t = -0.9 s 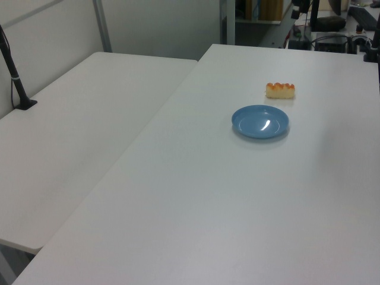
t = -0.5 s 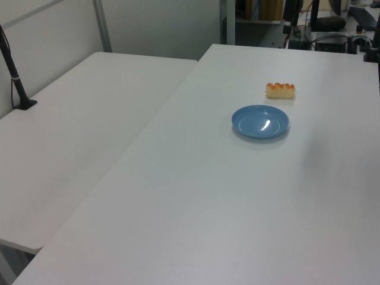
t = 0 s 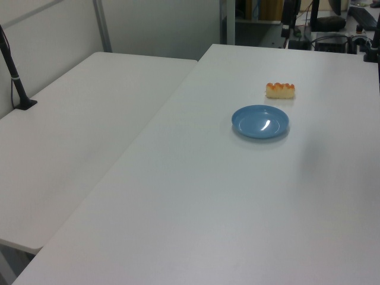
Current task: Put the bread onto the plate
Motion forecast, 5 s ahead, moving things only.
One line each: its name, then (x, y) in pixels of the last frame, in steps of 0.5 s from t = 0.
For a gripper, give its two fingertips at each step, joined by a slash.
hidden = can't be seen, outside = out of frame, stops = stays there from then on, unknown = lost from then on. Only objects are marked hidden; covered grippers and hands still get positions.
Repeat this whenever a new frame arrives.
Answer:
bread roll: (280, 91) (280, 91) (280, 91) (280, 91) (280, 91) (280, 91) (279, 90) (276, 83) (259, 105) (255, 118) (256, 118)
gripper: (291, 29)/(285, 37) (290, 30)/(284, 39) (296, 27)/(289, 37) (301, 27)/(296, 37) (292, 51)/(287, 62) (284, 75)/(279, 86) (279, 91)/(276, 99) (276, 82)/(274, 87) (258, 110)/(254, 116) (256, 119)/(252, 126) (260, 111)/(252, 123)

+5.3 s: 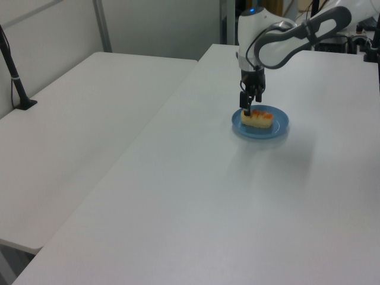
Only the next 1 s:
gripper: (258, 103)/(248, 116) (272, 59)/(256, 69) (288, 34)/(272, 43)

